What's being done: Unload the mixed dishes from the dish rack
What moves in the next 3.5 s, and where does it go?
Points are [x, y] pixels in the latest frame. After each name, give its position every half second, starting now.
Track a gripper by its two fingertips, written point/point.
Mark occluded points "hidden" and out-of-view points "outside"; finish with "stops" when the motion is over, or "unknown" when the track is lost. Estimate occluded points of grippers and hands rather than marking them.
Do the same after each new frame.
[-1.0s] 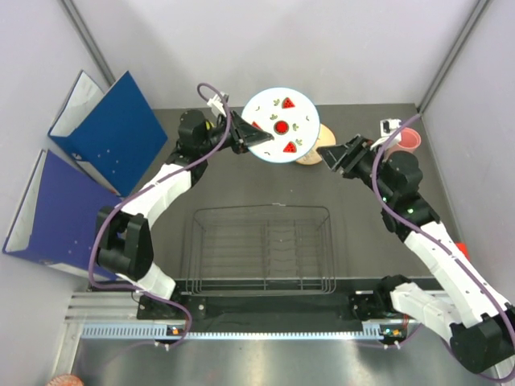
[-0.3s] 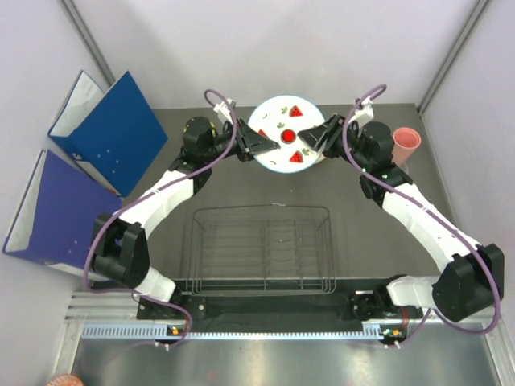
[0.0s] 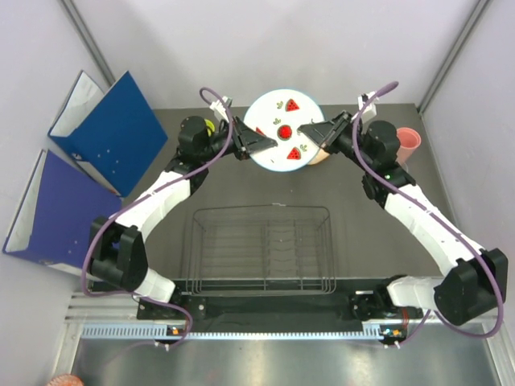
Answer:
white watermelon-patterned plate: [284, 130] [276, 137] [265, 142] [254, 152] [247, 160] [244, 161] [240, 168] [240, 173]
robot's left gripper: [275, 144]/[276, 142] [253, 132]/[267, 124] [181, 132]/[200, 116] [186, 156]/[207, 141] [191, 161]/[212, 147] [195, 164]/[216, 150] [197, 166]/[218, 153] [199, 167]/[219, 153]
robot's right gripper: [302, 129]/[302, 129] [299, 135]/[300, 136] [280, 139]/[281, 139] [263, 148]/[265, 149] [259, 155]/[260, 155] [258, 157]/[259, 157] [249, 164]/[250, 164] [253, 168]/[263, 170]

